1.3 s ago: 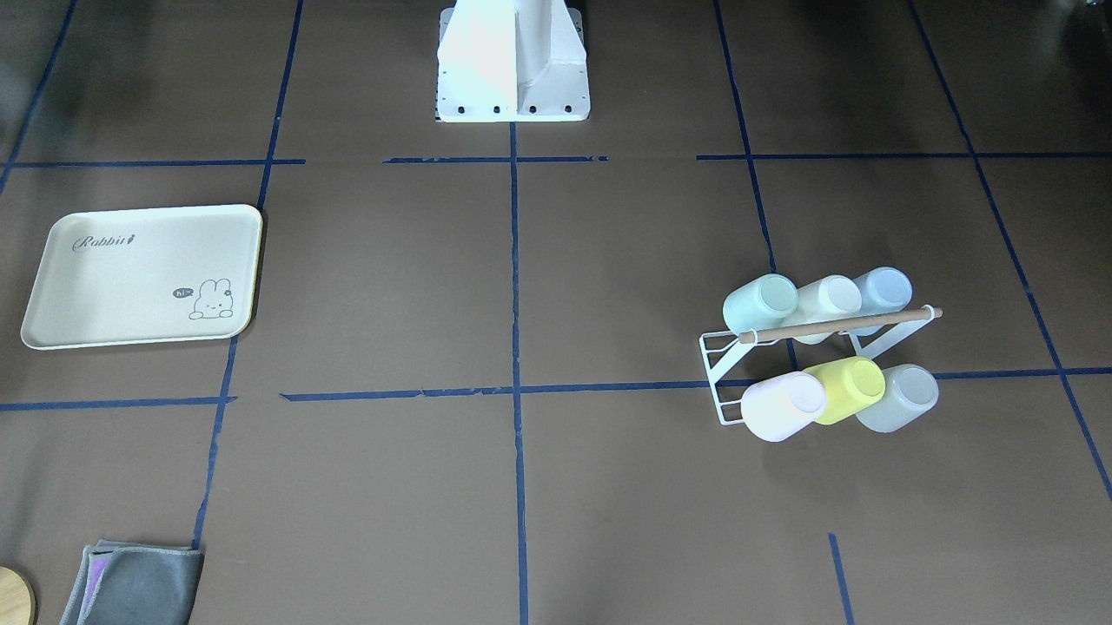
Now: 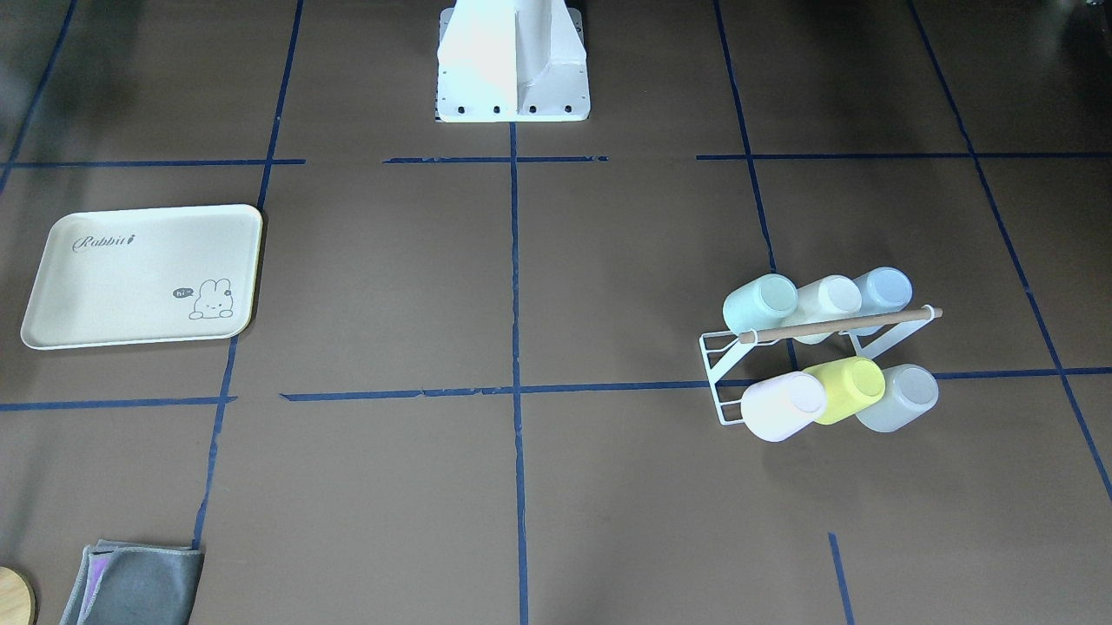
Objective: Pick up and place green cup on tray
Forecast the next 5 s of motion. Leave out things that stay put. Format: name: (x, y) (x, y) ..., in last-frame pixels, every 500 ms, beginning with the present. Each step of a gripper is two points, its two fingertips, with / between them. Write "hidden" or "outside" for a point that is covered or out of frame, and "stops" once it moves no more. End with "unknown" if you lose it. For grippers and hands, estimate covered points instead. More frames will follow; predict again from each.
white rabbit tray: (144, 276) (144, 276) (144, 276) (144, 276) (147, 273) (149, 270) (152, 266) (169, 266) (240, 281) (340, 306) (403, 303)
robot's right gripper: outside outside (25, 270)/outside (49, 275)/(7, 287) (62, 276)/(23, 287) (67, 279)/(38, 287) (56, 283)/(53, 283) (66, 277)/(64, 278) (108, 287)/(105, 287) (229, 313)/(227, 313) (352, 320)/(350, 321)

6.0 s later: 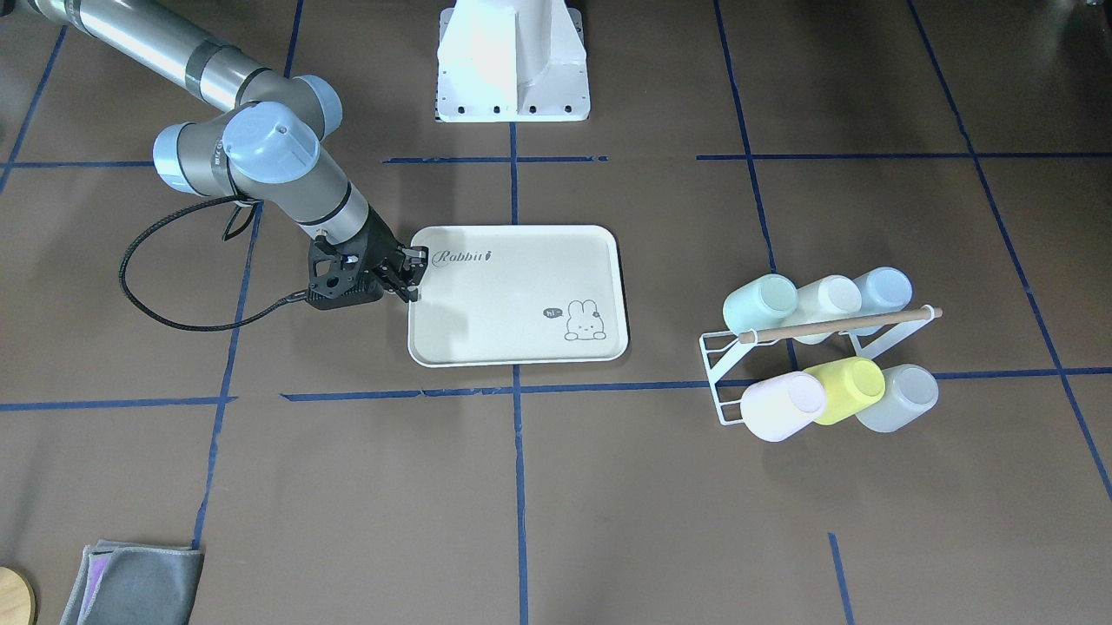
robot's left gripper: outside outside outside outside outside outside outside outside/(1043, 282) (1014, 290)/(933, 276) (886, 266)/(810, 256) (844, 263)/(769, 252)
robot's right gripper: (415, 297)/(412, 297) (416, 294)/(413, 295) (417, 294)/(410, 295) (434, 283)/(387, 291) (376, 288)/(312, 299) (235, 322)/(156, 340) (46, 315)/outside outside stops

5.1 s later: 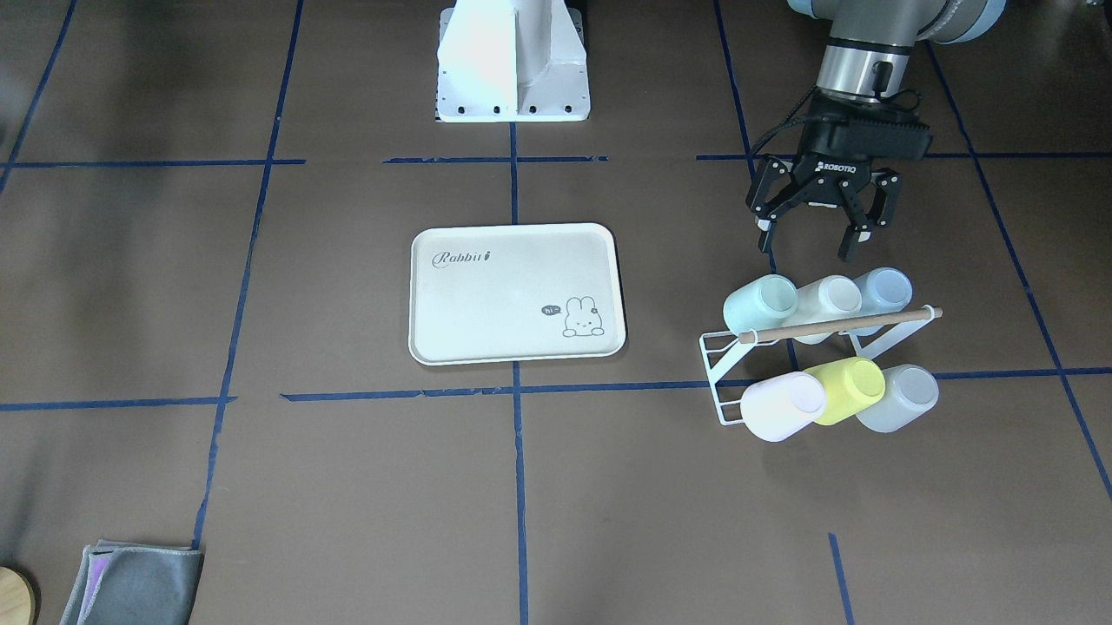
robot's left gripper: (840, 262)/(766, 253) (824, 250)/(751, 243) (806, 246)/(732, 237) (812, 249)/(738, 242) (817, 253)/(742, 249) (808, 253)/(733, 246) (798, 250)/(723, 239) (797, 249)/(725, 230) (798, 248)/(736, 222) (784, 277)/(737, 240) (763, 288)/(722, 245)

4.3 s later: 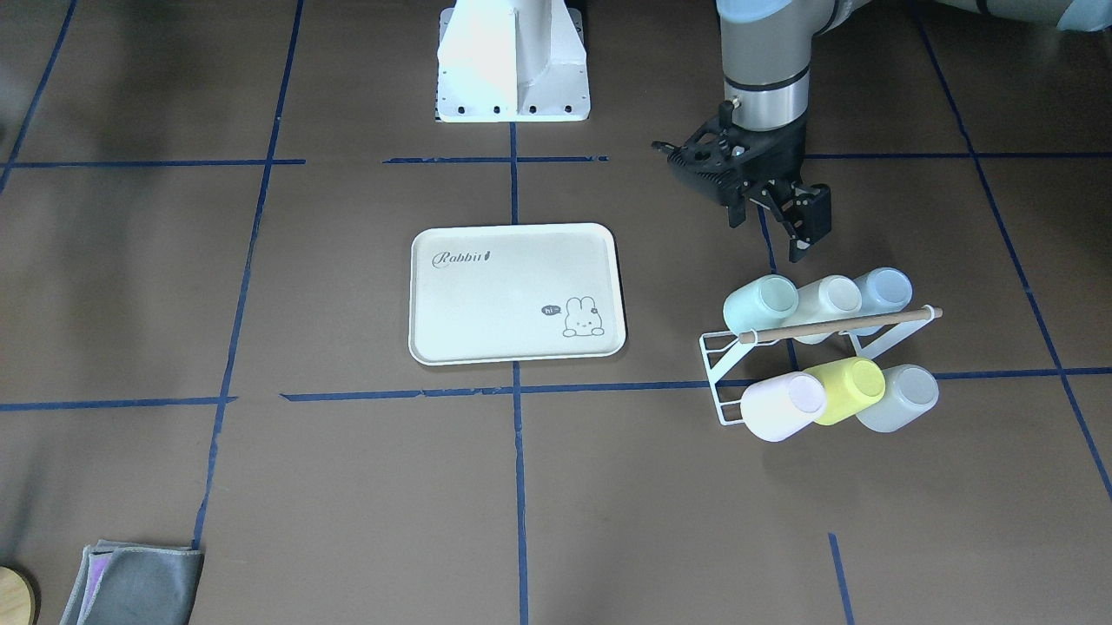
robot's left gripper: (794, 259)/(739, 227) (769, 286)/(726, 245) (769, 294)/(730, 250) (750, 295)/(722, 249) (739, 303)/(727, 252) (754, 309)/(746, 256) (757, 309)/(749, 256) (754, 316)/(747, 264) (759, 326)/(752, 274) stops

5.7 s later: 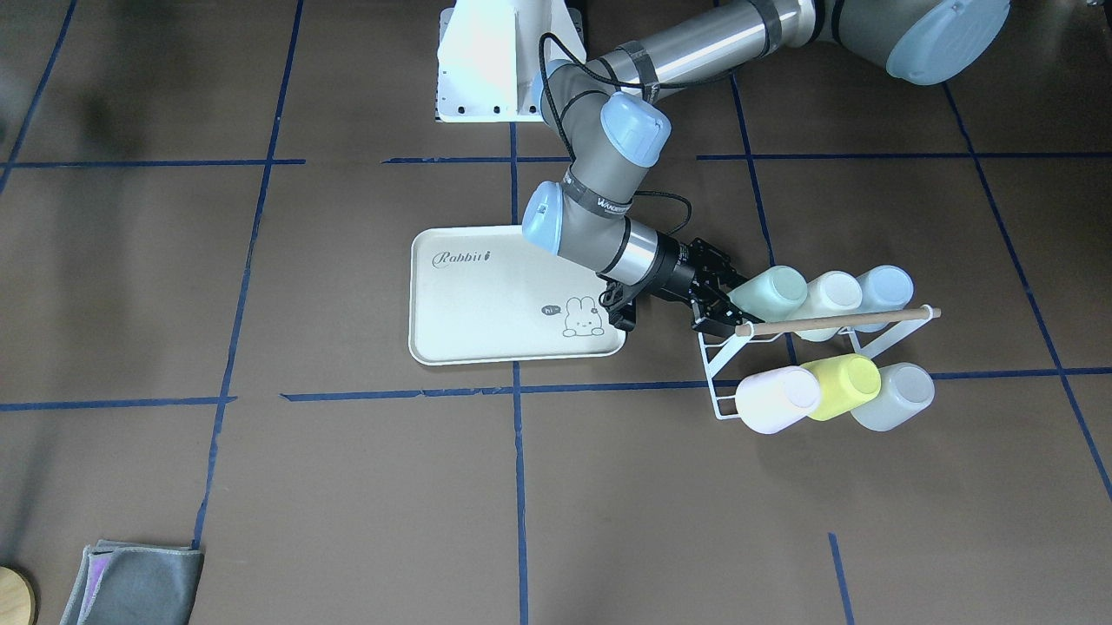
pale green cup: (768, 295) (768, 295) (777, 284) (787, 271) (802, 249) (781, 240) (713, 252) (648, 258) (584, 261) (534, 267) (535, 280)
robot's left gripper: (760, 326)/(753, 289) (760, 325)/(754, 291) (767, 312)/(760, 278) (775, 297)/(768, 262) (788, 290)/(779, 255) (768, 258)/(756, 227) (696, 272)/(683, 243) (634, 279)/(617, 250) (571, 277)/(550, 245) (523, 287)/(498, 249) (525, 299)/(493, 257)

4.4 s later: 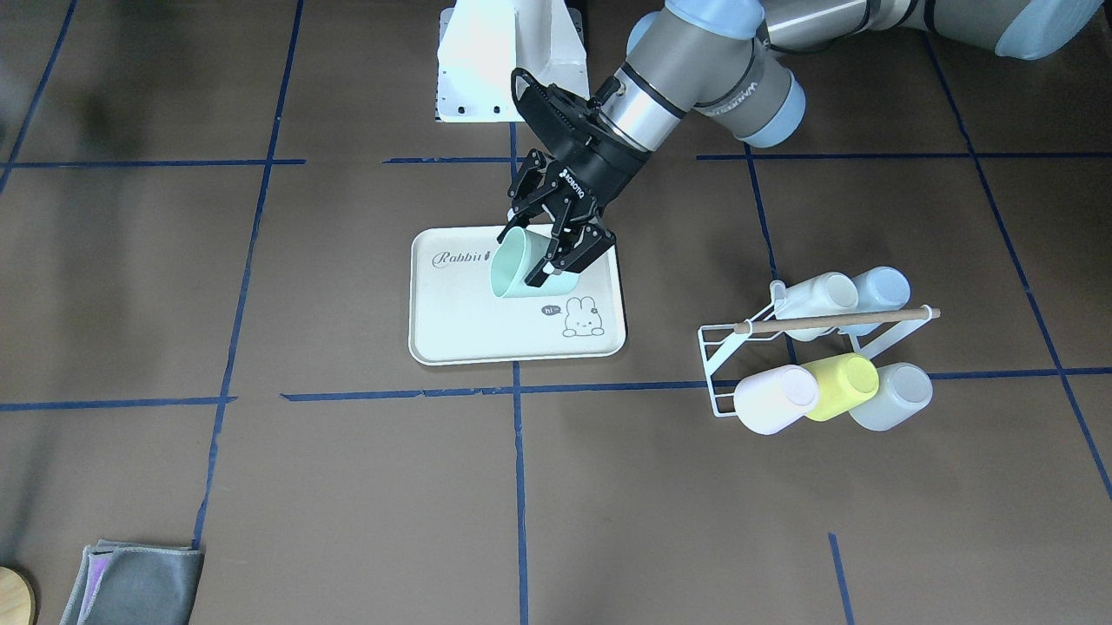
pale green cup: (533, 264) (534, 277) (535, 284) (536, 278) (537, 271) (534, 272) (529, 283) (523, 294) (529, 293) (539, 286) (547, 277)
robot's left gripper: (529, 284)/(505, 248) (521, 296)/(491, 255) (567, 316)/(531, 276) (569, 310)/(532, 276) (552, 283)/(515, 256) (552, 289)/(515, 265) (539, 303)/(501, 281) (541, 309)/(503, 287) (546, 309)/(504, 285) (559, 303)/(515, 275) (561, 296)/(512, 259)

